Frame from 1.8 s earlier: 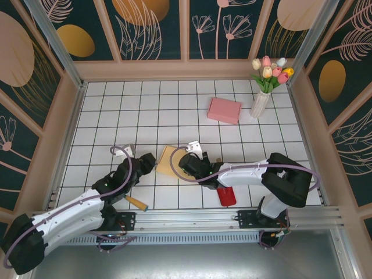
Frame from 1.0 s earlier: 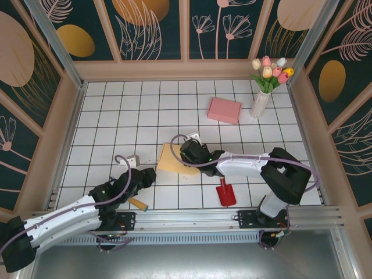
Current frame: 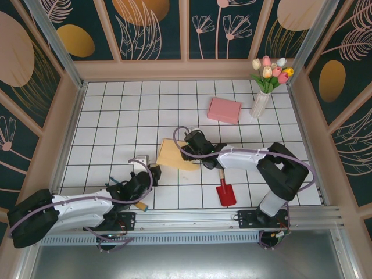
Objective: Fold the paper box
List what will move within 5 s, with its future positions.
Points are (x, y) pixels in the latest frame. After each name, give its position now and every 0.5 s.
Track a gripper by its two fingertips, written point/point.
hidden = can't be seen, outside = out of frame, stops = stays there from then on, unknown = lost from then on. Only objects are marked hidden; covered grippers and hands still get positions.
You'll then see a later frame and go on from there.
yellow paper box: (178, 154) (179, 151) (180, 149) (182, 149) (182, 149) (182, 149) (181, 149) (184, 149) (185, 151) (184, 151) (181, 151)
robot's left gripper: (150, 165)/(157, 165) (153, 163)/(156, 164) (152, 161)/(157, 161) (151, 160)/(161, 160) (155, 160)/(165, 162) (155, 157)/(158, 157) (153, 157)/(160, 157) (150, 147)/(162, 146) (163, 151)/(171, 151) (158, 153)/(167, 153) (158, 154)/(168, 153)
robot's right gripper: (185, 150)/(197, 145) (187, 146)/(199, 142) (187, 143)/(199, 140) (190, 144)/(202, 140) (191, 141)/(204, 137) (191, 143)/(204, 139) (191, 143)/(204, 139) (194, 145)/(207, 141) (196, 146)/(208, 143) (199, 148)/(212, 145) (198, 154)/(210, 152)

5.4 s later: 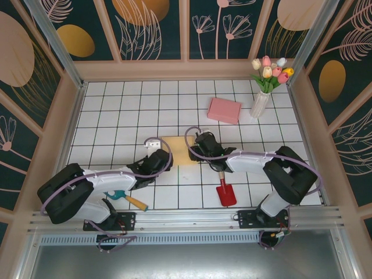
robot's left gripper: (158, 156)/(168, 155) (156, 156)/(167, 154) (156, 153)/(168, 150) (154, 153)/(170, 146) stops
robot's right gripper: (193, 150)/(205, 147) (192, 149)/(204, 146) (192, 149)/(204, 146) (192, 149)/(204, 146) (192, 149)/(204, 146) (192, 149)/(205, 146) (196, 161)/(206, 159) (190, 160)/(200, 159) (188, 162)/(198, 161) (184, 161)/(193, 160) (185, 161)/(193, 160)

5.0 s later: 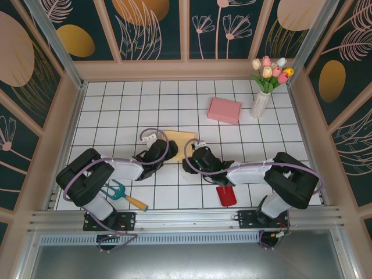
yellow paper box: (179, 145) (179, 145) (179, 145) (179, 145) (179, 145) (179, 145) (179, 144) (179, 143) (180, 141) (182, 138) (184, 135)
robot's left gripper: (160, 151)/(172, 145) (160, 151)/(172, 144) (160, 150)/(173, 144) (160, 150)/(173, 144) (160, 150)/(173, 144) (160, 149)/(173, 143) (160, 149)/(173, 143) (161, 149)/(173, 143) (163, 147)/(174, 142) (165, 146)/(175, 142) (171, 148)/(181, 145)
robot's right gripper: (185, 161)/(193, 160) (186, 161)/(193, 159) (187, 160)/(195, 158) (187, 158)/(194, 158) (188, 157)/(195, 157) (190, 156)/(194, 156) (189, 156)/(194, 156) (191, 155)/(195, 154) (193, 151)/(198, 150) (195, 146)/(200, 145) (195, 141)/(201, 141)

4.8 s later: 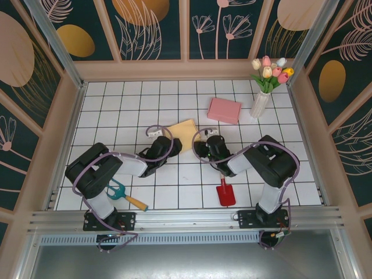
robot's left gripper: (168, 147)/(178, 143) (172, 149)/(183, 146) (170, 151)/(182, 149) (157, 126)/(169, 122) (164, 129)/(175, 126) (168, 129)/(177, 127) (172, 132)/(181, 129) (171, 134)/(180, 131) (168, 138)/(179, 135) (172, 128)/(183, 126) (178, 128)/(187, 125)
robot's right gripper: (196, 143)/(202, 142) (194, 139)/(201, 140) (194, 138)/(200, 139) (194, 136)/(199, 137) (195, 136)/(198, 136) (194, 135)/(197, 136) (193, 136)/(195, 136) (191, 139)/(193, 139) (199, 145)/(200, 145) (201, 135)/(201, 136) (199, 135)/(199, 135)

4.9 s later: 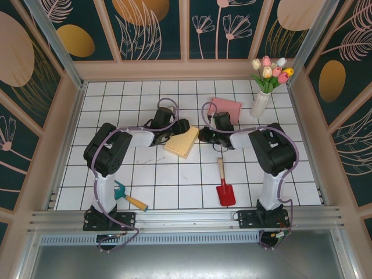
yellow paper box: (182, 140) (179, 142) (178, 143) (179, 143) (179, 143) (179, 142) (180, 142) (182, 140) (180, 126) (179, 114) (174, 114)
red shovel with wooden handle: (224, 185) (225, 191) stops
robot's left gripper: (178, 128)/(188, 125) (162, 134)/(173, 130) (161, 145)/(171, 141) (165, 148)/(175, 143) (164, 140)/(174, 134) (152, 149)/(163, 143) (158, 154)/(169, 149) (166, 154)/(176, 148) (164, 132)/(176, 125) (161, 105)/(174, 100) (157, 111)/(169, 105)
robot's right gripper: (199, 135)/(199, 135) (206, 146)/(206, 147) (199, 156)/(200, 156) (188, 156)/(188, 156) (185, 157)/(186, 157) (185, 137)/(196, 132) (185, 129)/(196, 125) (183, 133)/(192, 129) (187, 124)/(196, 122) (183, 118)/(192, 118) (180, 111)/(190, 110)

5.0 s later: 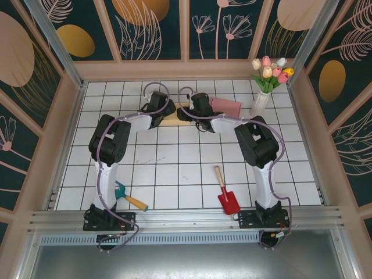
robot's left gripper: (157, 111)/(169, 105) (126, 102)/(145, 94) (89, 141)/(111, 133) (92, 142)/(113, 136) (95, 133)/(117, 128) (98, 131)/(119, 127) (97, 128)/(118, 124) stops
robot's right gripper: (180, 111)/(190, 110) (198, 109)/(214, 106) (244, 120)/(267, 122) (257, 135)/(277, 140) (254, 130)/(274, 133) (253, 128)/(273, 131) (249, 123)/(269, 125) stops

